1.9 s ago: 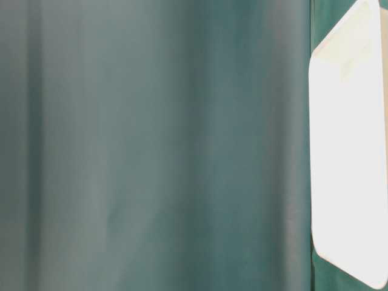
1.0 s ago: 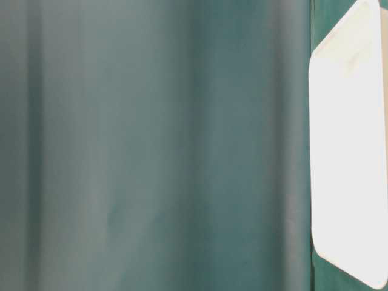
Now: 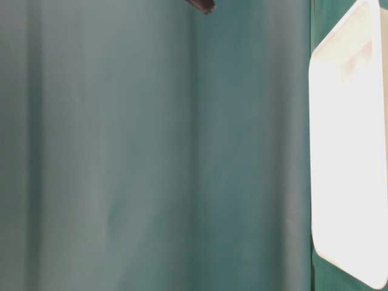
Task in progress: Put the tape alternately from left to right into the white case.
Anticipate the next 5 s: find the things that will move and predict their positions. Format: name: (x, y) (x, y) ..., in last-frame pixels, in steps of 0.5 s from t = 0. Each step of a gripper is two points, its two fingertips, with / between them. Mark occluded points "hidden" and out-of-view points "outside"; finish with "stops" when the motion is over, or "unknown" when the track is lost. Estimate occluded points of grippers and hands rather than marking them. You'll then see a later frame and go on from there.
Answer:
left gripper: (208, 12)/(214, 7) (235, 20)/(247, 8) (261, 29)/(279, 8) (284, 27)/(294, 14) (324, 16)/(329, 9) outside outside outside outside outside outside
right gripper: outside outside outside (300, 281)/(307, 290) (301, 282)/(307, 290) (302, 282)/(308, 290) (303, 283)/(309, 290) (304, 284)/(309, 290) (306, 286)/(310, 290) stops

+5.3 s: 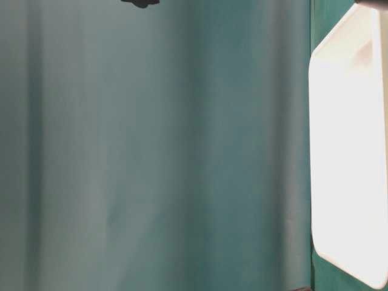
black tape roll: (376, 0) (330, 43) (298, 81) (318, 94) (325, 88) (333, 89) (347, 90) stops
left gripper: outside outside (296, 79)/(292, 81) (316, 90)/(314, 94) (323, 85)/(321, 89) (322, 87)/(323, 90) (319, 91)/(322, 93) (307, 97)/(320, 97) (315, 97)/(347, 88) (356, 74)/(387, 52) (370, 62)/(387, 37)

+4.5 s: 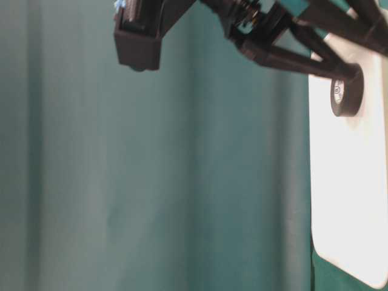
left gripper: (355, 75)/(387, 53) (369, 63)/(387, 38) (379, 55)/(387, 27) (379, 54)/(387, 27) (381, 53)/(387, 26) (381, 53)/(387, 25) (381, 53)/(387, 25) (381, 53)/(387, 25) (381, 53)/(387, 25) (380, 56)/(387, 28) (377, 60)/(387, 33)

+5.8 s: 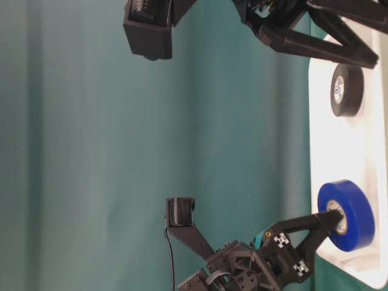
blue tape roll: (346, 215) (351, 212) (367, 207) stops
left gripper: (376, 63)/(387, 38) (376, 63)/(387, 38) (376, 63)/(387, 38) (376, 63)/(387, 38) (376, 63)/(387, 38) (376, 63)/(387, 38) (383, 68)/(387, 44) (387, 81)/(387, 61) (387, 88)/(387, 70) (387, 92)/(387, 78) (387, 96)/(387, 84)
right gripper: (343, 217)/(341, 213) (340, 217)/(339, 215) (335, 221)/(339, 221) (328, 235)/(352, 247) (353, 254)/(381, 281) (367, 263)/(387, 290) (370, 265)/(387, 290) (371, 266)/(387, 290) (373, 269)/(387, 290) stops

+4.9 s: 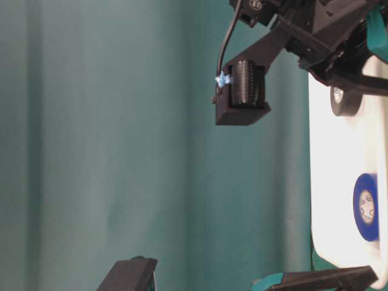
teal tape roll: hidden hidden (370, 114) (337, 127) (333, 124) (345, 125) (359, 126) (365, 123) stops
left gripper: (387, 96)/(387, 84) (387, 95)/(387, 84) (371, 111)/(387, 104) (335, 128)/(365, 127) (332, 127)/(355, 129) (345, 129)/(367, 132) (347, 132)/(371, 134) (346, 133)/(373, 136) (347, 131)/(376, 132) (348, 125)/(383, 118) (365, 108)/(387, 91)

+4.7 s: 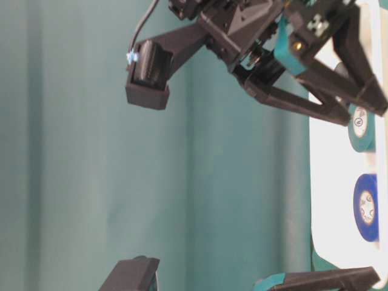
left gripper: (349, 122)/(386, 112) (371, 101)/(387, 82) (386, 85)/(387, 61) stops
right gripper: (377, 272)/(387, 290) (381, 270)/(387, 290) (387, 266)/(387, 290) (387, 231)/(387, 257) (387, 205)/(387, 226) (387, 193)/(387, 210) (387, 195)/(387, 211) (387, 199)/(387, 211) (387, 209)/(387, 223) (365, 209)/(386, 218) (352, 209)/(385, 215)

